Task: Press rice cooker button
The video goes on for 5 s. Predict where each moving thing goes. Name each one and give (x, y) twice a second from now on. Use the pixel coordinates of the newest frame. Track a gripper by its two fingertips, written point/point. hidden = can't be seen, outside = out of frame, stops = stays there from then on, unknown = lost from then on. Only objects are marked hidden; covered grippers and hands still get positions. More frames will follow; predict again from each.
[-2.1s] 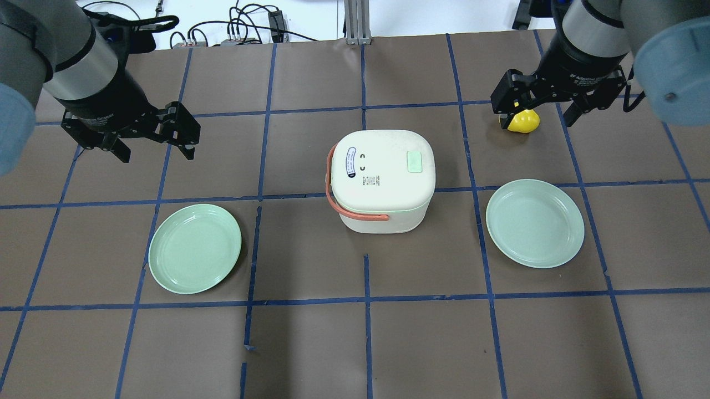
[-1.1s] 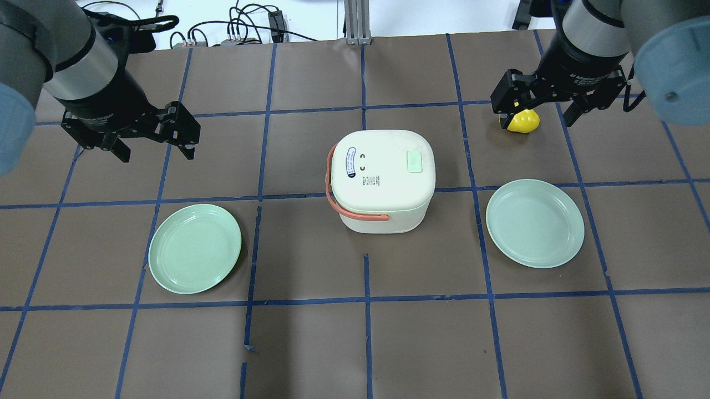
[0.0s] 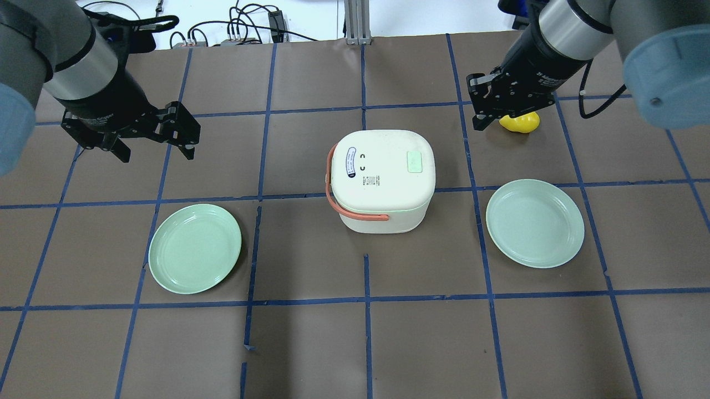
robot's right gripper: (478, 125)/(478, 125) (453, 129)/(454, 129) (439, 144)/(439, 144) (430, 150)/(431, 150) (420, 148)/(420, 148) (418, 145)/(418, 145) (415, 145)/(415, 145) (413, 147)/(414, 147) (413, 152)/(414, 152) stops

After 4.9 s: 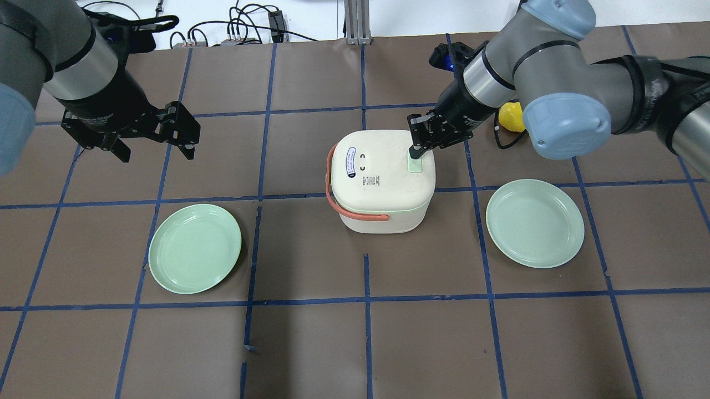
white rice cooker lid: (383, 171) (383, 171) (383, 170) (383, 170) (378, 165) (365, 152) (351, 144) (337, 142) stops
robot's right gripper: (413, 154)/(414, 154) (413, 154)/(413, 154) (413, 153)/(413, 153) (413, 153)/(413, 153) (413, 152)/(413, 152) (420, 143)/(423, 143) (454, 125)/(484, 123) (491, 114)/(554, 114) (506, 124)/(569, 125) (507, 132)/(569, 132) (511, 128)/(574, 127)

